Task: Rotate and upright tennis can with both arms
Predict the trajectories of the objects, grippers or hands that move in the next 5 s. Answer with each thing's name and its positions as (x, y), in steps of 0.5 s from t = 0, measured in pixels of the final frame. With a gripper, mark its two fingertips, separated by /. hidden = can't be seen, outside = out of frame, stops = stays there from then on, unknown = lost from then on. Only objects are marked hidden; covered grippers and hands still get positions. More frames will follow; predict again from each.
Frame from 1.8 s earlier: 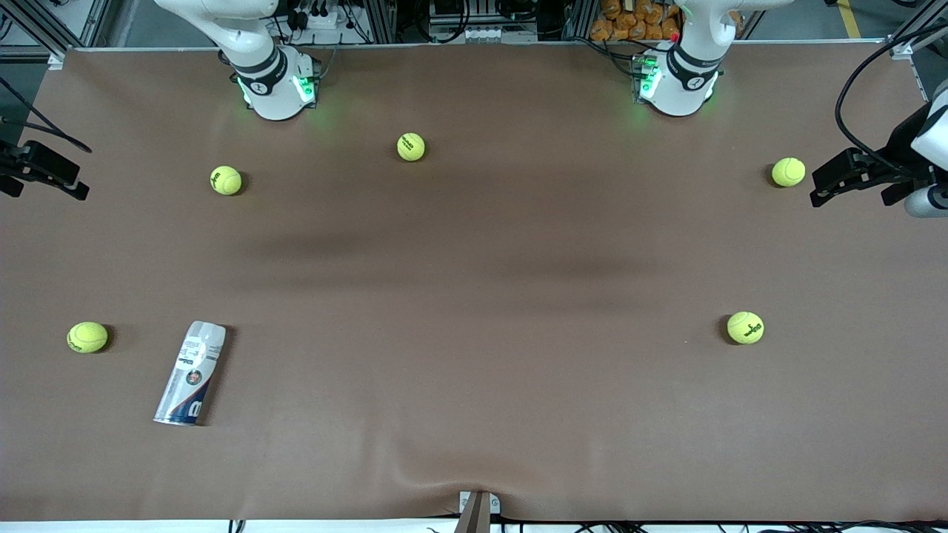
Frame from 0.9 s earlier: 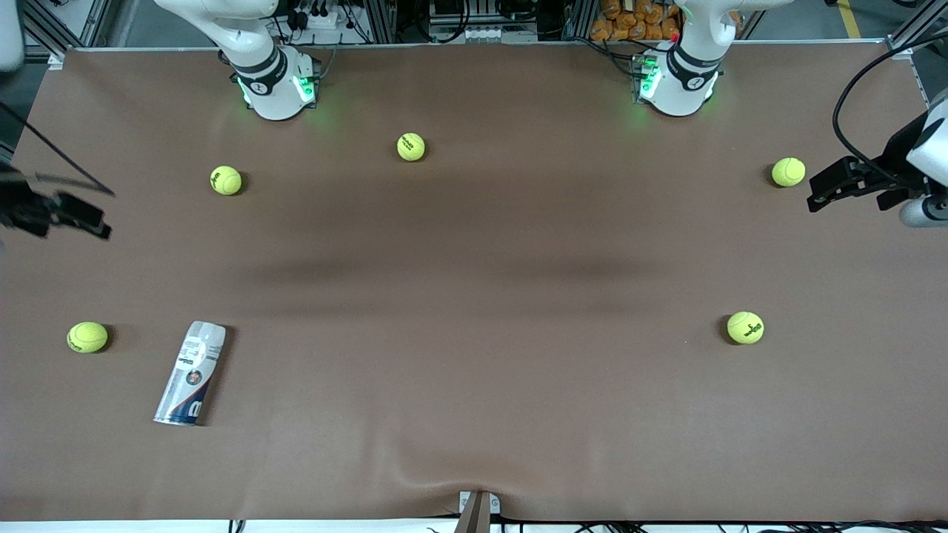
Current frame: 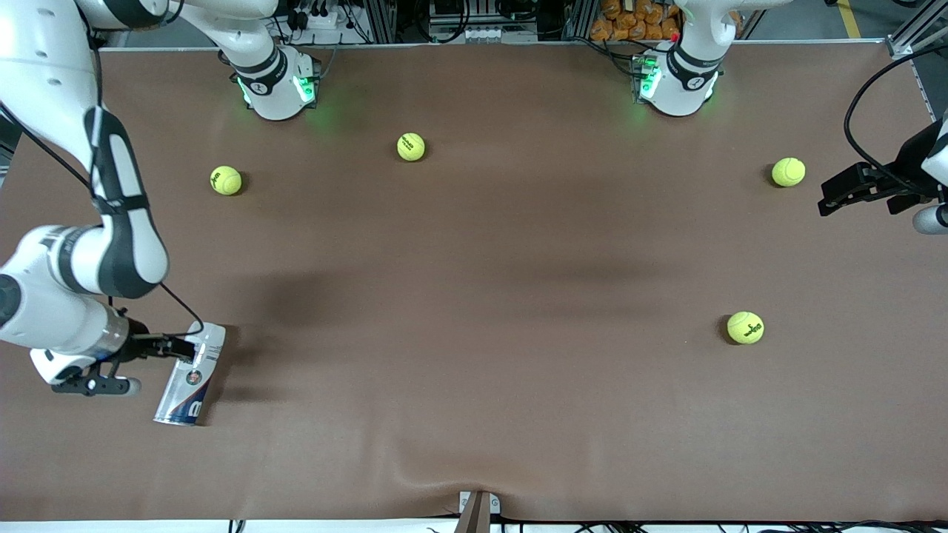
white and blue tennis can: (191, 373) (191, 373) (189, 372) (187, 371) (203, 374) (307, 369) (411, 331) (443, 301) (450, 300) (449, 326) (443, 365)
robot's left gripper: (823, 211)/(887, 209) (817, 210)/(881, 209) (815, 210)/(879, 209) (815, 210)/(879, 209) (813, 210)/(877, 209) (814, 210)/(878, 209) (814, 210)/(878, 208) (810, 211)/(872, 210) (792, 218)/(852, 217) (776, 231)/(833, 231) (744, 248)/(793, 249)
robot's right gripper: (145, 354)/(189, 355) (158, 376)/(201, 376) (171, 372)/(211, 374) (178, 373)/(205, 374) (191, 379)/(224, 376) (290, 380)/(319, 359) (398, 346)/(412, 316) (448, 316)/(450, 287) (450, 320)/(450, 290) (445, 320)/(444, 284) (405, 302)/(422, 264)

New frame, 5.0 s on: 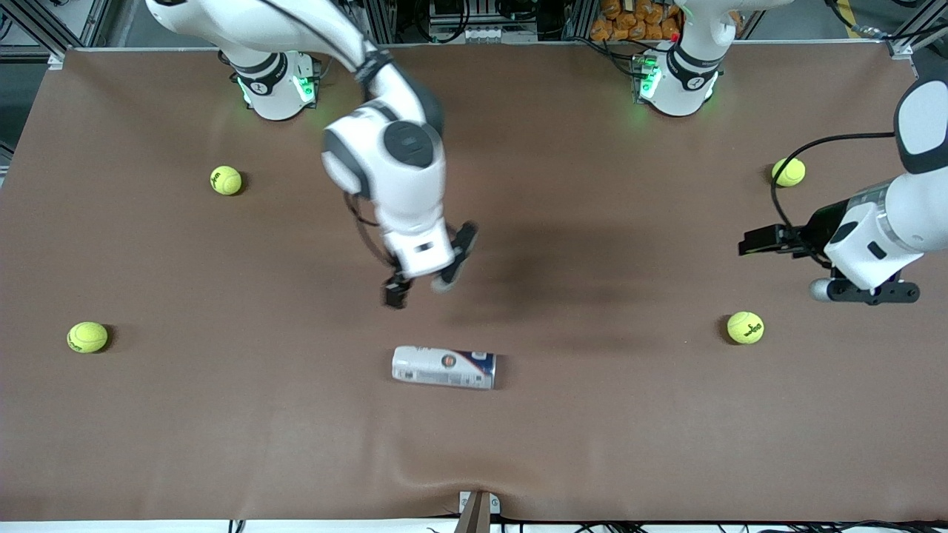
white and blue tennis can: (443, 367) (440, 394) (440, 391) (443, 377) (446, 350) (447, 338) (446, 348) (444, 360) stops
robot's left gripper: (742, 250)/(791, 252) (709, 289)/(752, 290) (689, 307)/(728, 308) (652, 333)/(677, 340) (616, 339)/(632, 350) (574, 332)/(587, 343) (547, 324)/(559, 338) (526, 325)/(539, 341) (522, 345)/(537, 361) (494, 342)/(508, 358) (487, 339)/(503, 355)
robot's right gripper: (399, 305)/(418, 267) (265, 334)/(315, 307) (134, 275)/(195, 266) (80, 218)/(140, 219) (70, 190)/(122, 198) (50, 185)/(106, 192) (39, 185)/(95, 194) (43, 188)/(98, 196) stops

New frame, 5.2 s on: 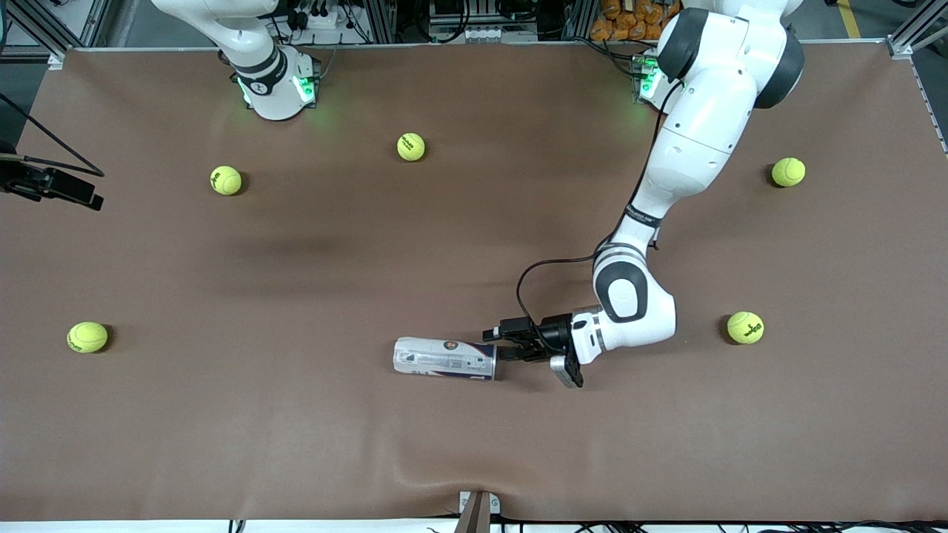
white and blue tennis can: (444, 358) (443, 355) (442, 349) (441, 343) (447, 336) (465, 295) (479, 247) (481, 238) (483, 232) stops
robot's left gripper: (483, 338)/(498, 354) (477, 342)/(487, 352) (479, 351)/(480, 352) (465, 347)/(466, 348) (466, 324)/(468, 325) (467, 277)/(470, 277) (470, 234)/(473, 233) (474, 220)/(477, 220) (471, 221)/(474, 220) (465, 223)/(467, 223) (462, 225)/(470, 223)
robot's right gripper: (44, 196)/(99, 204) (38, 199)/(93, 208) (27, 198)/(83, 207) (28, 199)/(85, 208) (29, 199)/(85, 208) (29, 199)/(85, 208) (29, 199)/(85, 208) (29, 200)/(85, 208) (32, 201)/(88, 209) (32, 201)/(87, 210) (21, 200)/(77, 209)

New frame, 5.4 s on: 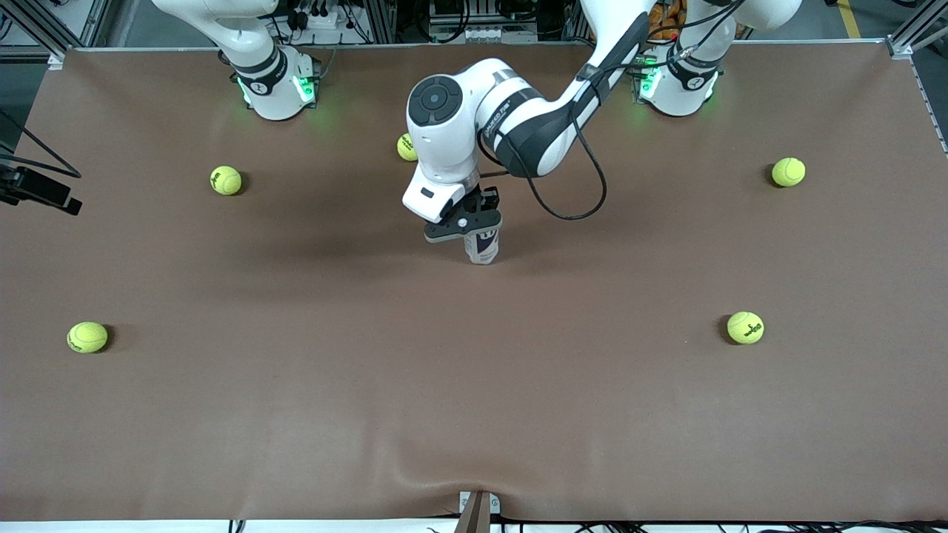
robot's left gripper: (451, 227)/(476, 221) (441, 220)/(488, 211) (499, 249)/(550, 236) (606, 278)/(662, 266) (699, 303)/(758, 294) (740, 288)/(800, 281) (757, 235)/(820, 231) (777, 207)/(840, 204) (793, 204)/(857, 202) (812, 206)/(876, 202) (840, 204)/(905, 203)
robot's right gripper: (21, 200)/(77, 209) (22, 200)/(77, 209) (21, 201)/(78, 207) (49, 204)/(110, 206) stops

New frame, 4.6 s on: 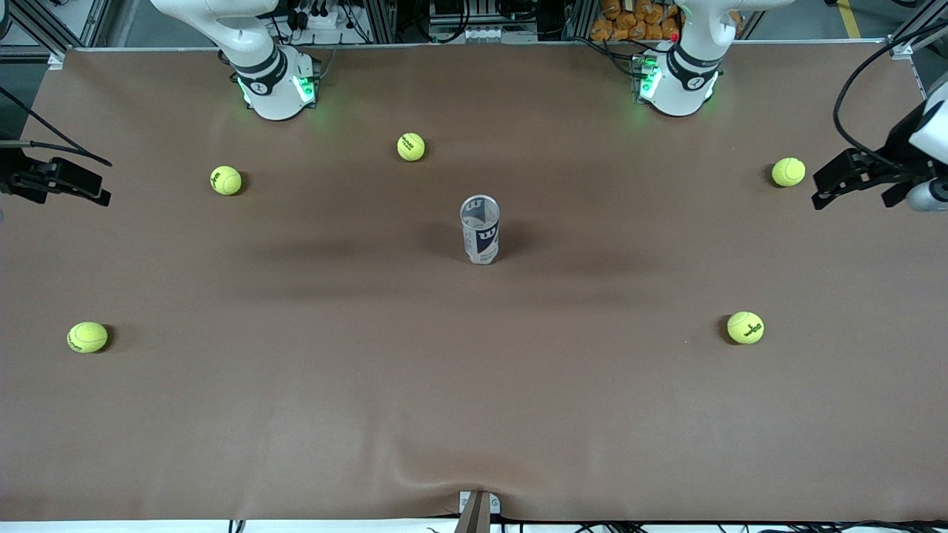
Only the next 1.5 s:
robot's left gripper: (818, 205)/(882, 202) (841, 204)/(907, 202) stops

